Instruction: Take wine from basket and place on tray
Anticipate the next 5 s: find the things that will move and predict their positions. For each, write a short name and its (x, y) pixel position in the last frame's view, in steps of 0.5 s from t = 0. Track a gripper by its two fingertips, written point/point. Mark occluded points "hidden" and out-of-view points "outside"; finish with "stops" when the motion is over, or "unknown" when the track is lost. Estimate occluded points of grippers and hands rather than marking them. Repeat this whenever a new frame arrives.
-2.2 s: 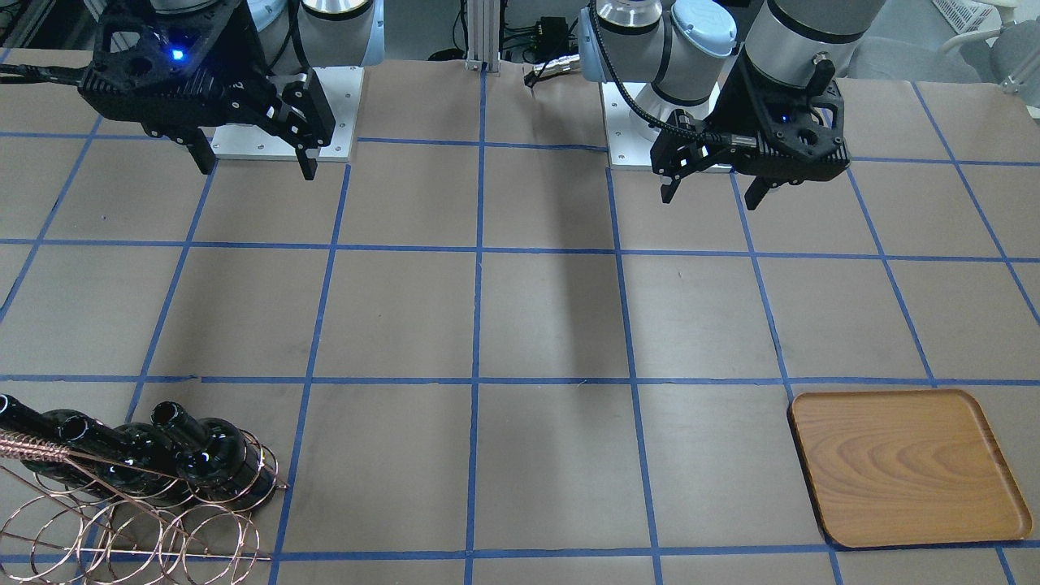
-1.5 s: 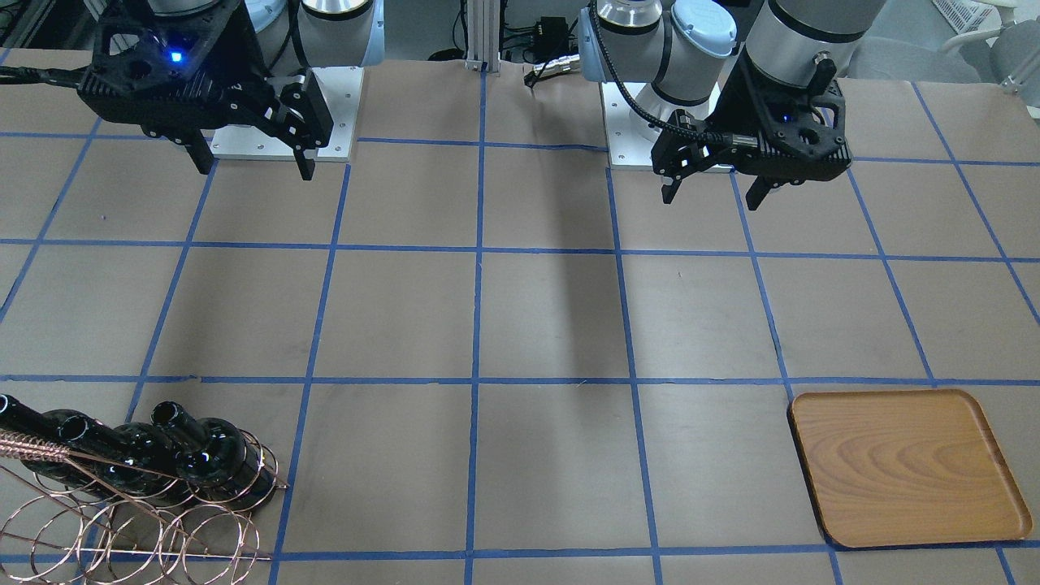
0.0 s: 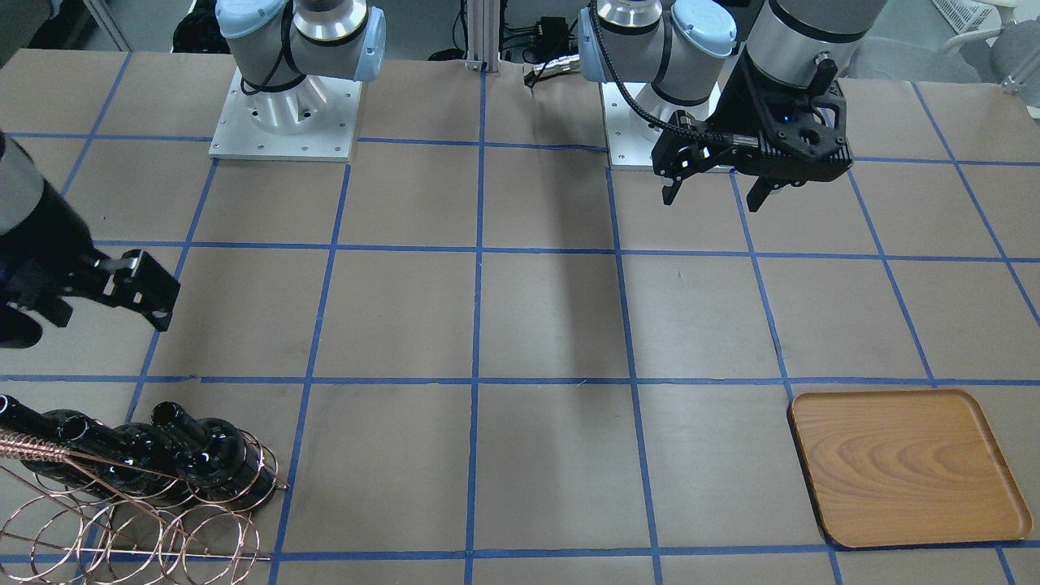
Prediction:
dark wine bottle: (140, 455) (140, 455) (140, 455) (140, 455) (124, 426) (113, 392) (208, 287) (296, 225) (372, 231) (447, 237) (499, 242)
robot's left gripper: (746, 207)/(669, 201) (746, 207)/(669, 201) (747, 206)/(670, 201) (747, 206)/(670, 201) (752, 207)/(675, 202) (756, 208)/(678, 203) (762, 209)/(684, 205) (803, 213)/(727, 215) (864, 227)/(788, 228) (907, 233)/(831, 234) (908, 233)/(832, 235)
robot's right gripper: (143, 342)/(47, 338) (120, 407)/(25, 406) (126, 433)/(41, 434) (112, 443)/(75, 444) (94, 441)/(60, 441) (61, 348)/(24, 348) (133, 215)/(98, 213) (311, 175)/(283, 172) (452, 184)/(427, 181) (504, 202)/(481, 199) (511, 215)/(487, 212)

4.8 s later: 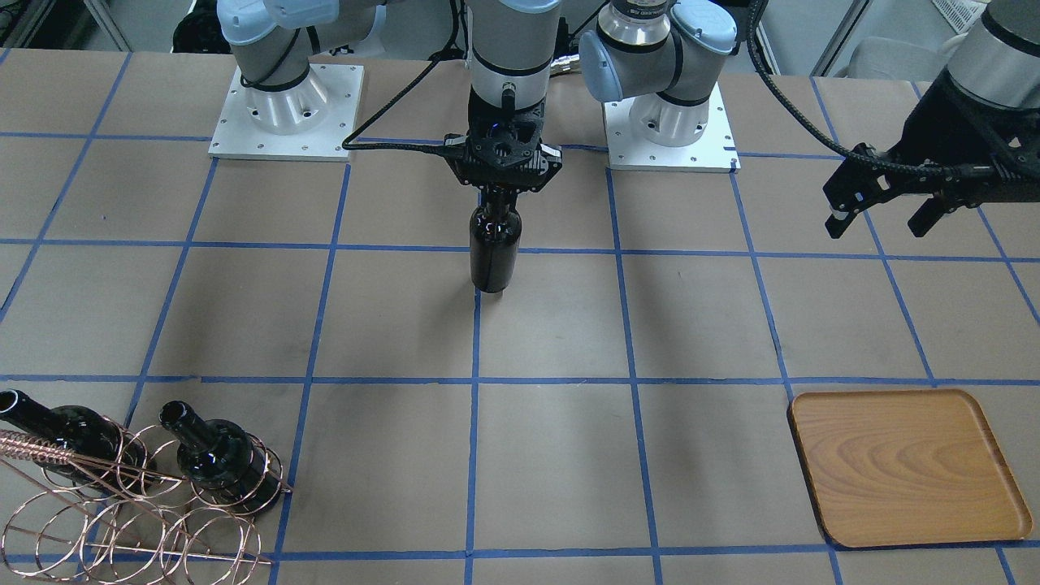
dark wine bottle: (496, 240) (504, 245) (512, 246) stops
robot's left gripper: (909, 233)/(833, 234) (905, 233)/(829, 234) (900, 230)/(824, 231) (894, 230)/(818, 230) (891, 231)/(815, 231) (880, 233)/(804, 232) (809, 231)/(734, 232) (740, 206)/(662, 204) (635, 173)/(560, 166) (580, 173)/(511, 165) (566, 196)/(500, 188)
robot's right gripper: (509, 211)/(485, 208) (514, 215)/(491, 212) (525, 211)/(502, 208) (528, 212)/(504, 209) (544, 213)/(491, 206) (524, 194)/(451, 185) (389, 172)/(307, 166) (335, 156)/(247, 152) (334, 152)/(246, 149) stops

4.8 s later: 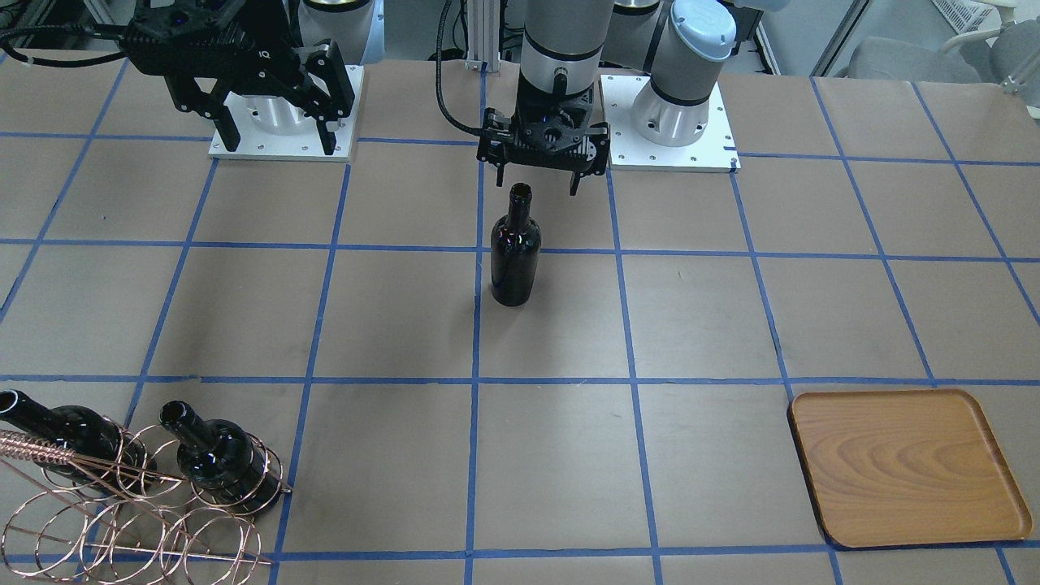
dark wine bottle: (515, 253) (515, 253) (515, 253) (515, 253) (517, 255) (533, 265) (671, 308) (804, 351) (897, 397) (949, 427) (952, 441)
robot's left gripper: (569, 190)/(503, 182) (556, 201)/(496, 193) (549, 206)/(497, 199) (544, 214)/(498, 208) (532, 213)/(510, 210) (559, 224)/(534, 220) (712, 268)/(684, 263) (900, 316)/(871, 311) (1008, 370)/(980, 367) (1031, 400)/(1004, 397) (1028, 413)/(1002, 411)

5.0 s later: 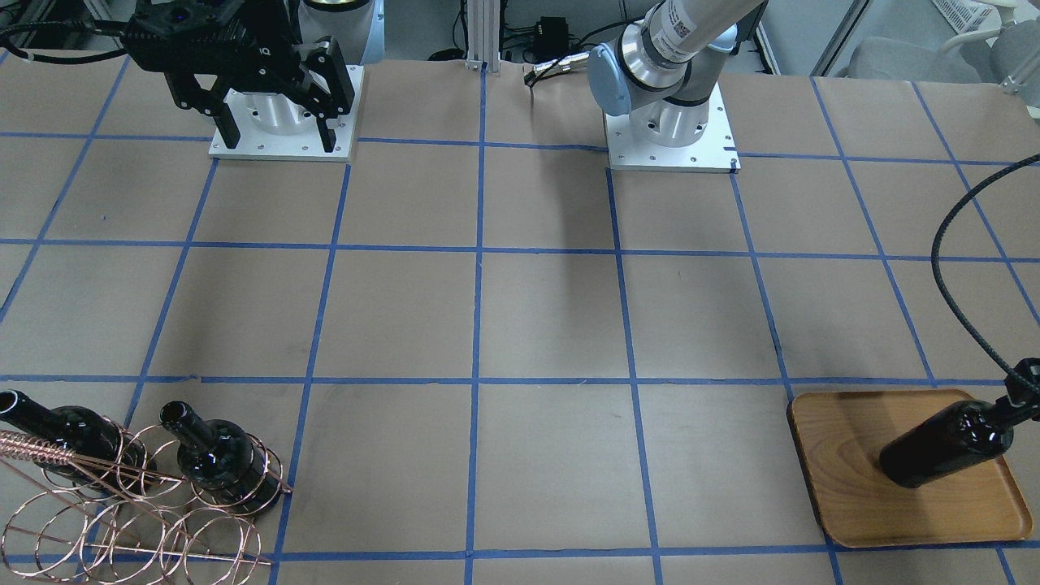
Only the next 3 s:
robot's left gripper: (1028, 413)/(1002, 411) (1024, 412)/(996, 410) outside/(986, 362) (992, 278)/(911, 272) (835, 219)/(751, 214) (780, 188)/(698, 183) (770, 184)/(690, 178)
robot's right gripper: (327, 150)/(238, 146) (327, 150)/(238, 146) (327, 150)/(238, 146) (327, 150)/(238, 146) (323, 151)/(232, 146) (289, 162)/(193, 154) (291, 175)/(198, 167)

